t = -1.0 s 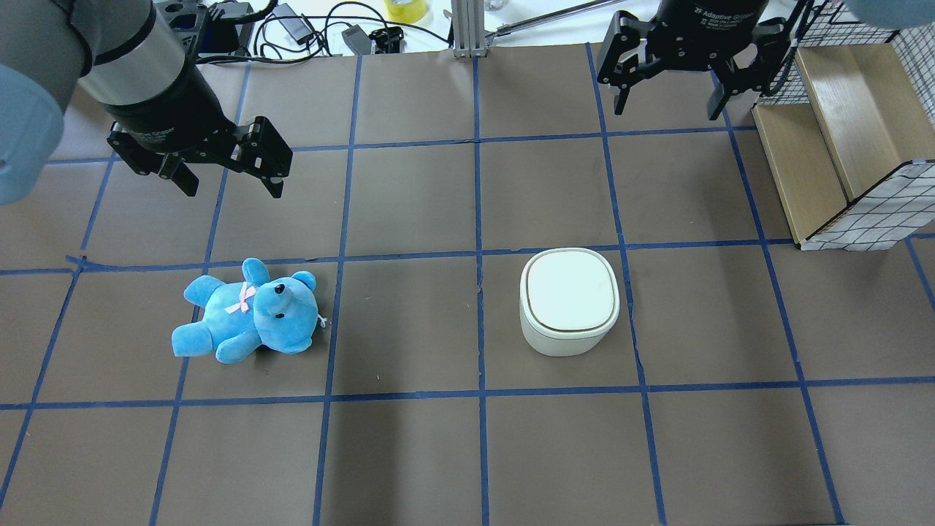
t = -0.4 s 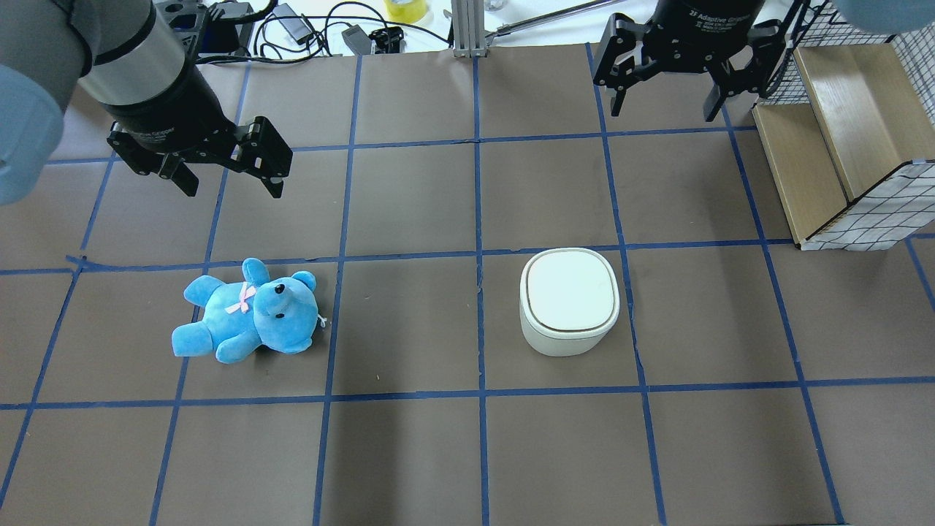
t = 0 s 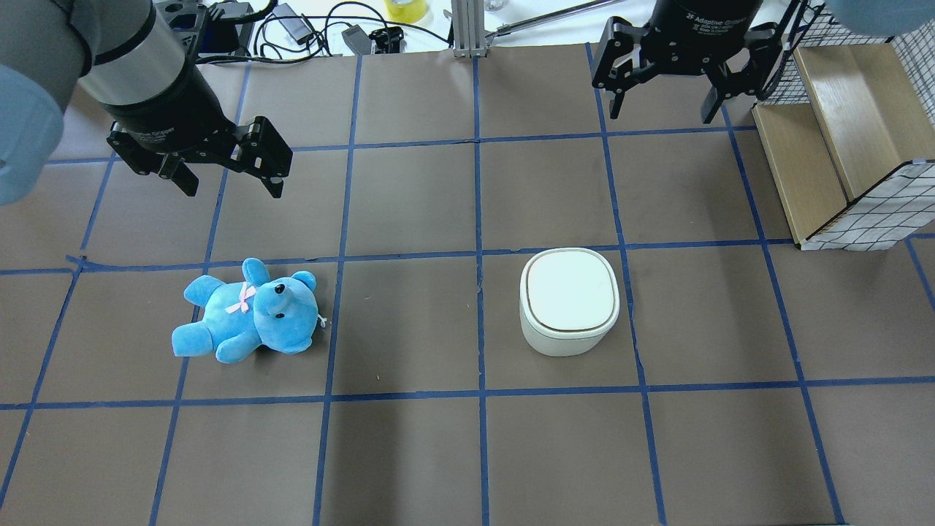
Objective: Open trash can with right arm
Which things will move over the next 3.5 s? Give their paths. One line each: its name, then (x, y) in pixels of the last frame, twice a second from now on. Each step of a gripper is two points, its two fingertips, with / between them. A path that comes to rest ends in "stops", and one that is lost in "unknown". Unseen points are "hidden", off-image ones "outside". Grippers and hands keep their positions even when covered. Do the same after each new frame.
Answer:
white trash can lid: (570, 289) (570, 289) (570, 290) (570, 290) (570, 291) (566, 286) (555, 278) (554, 278)
robot's right gripper: (617, 112)/(702, 117) (606, 160)/(649, 163) (594, 236)/(594, 236) (592, 272)/(592, 272) (598, 288)/(598, 288) (591, 265)/(604, 265) (571, 180)/(642, 178) (564, 138)/(647, 137)

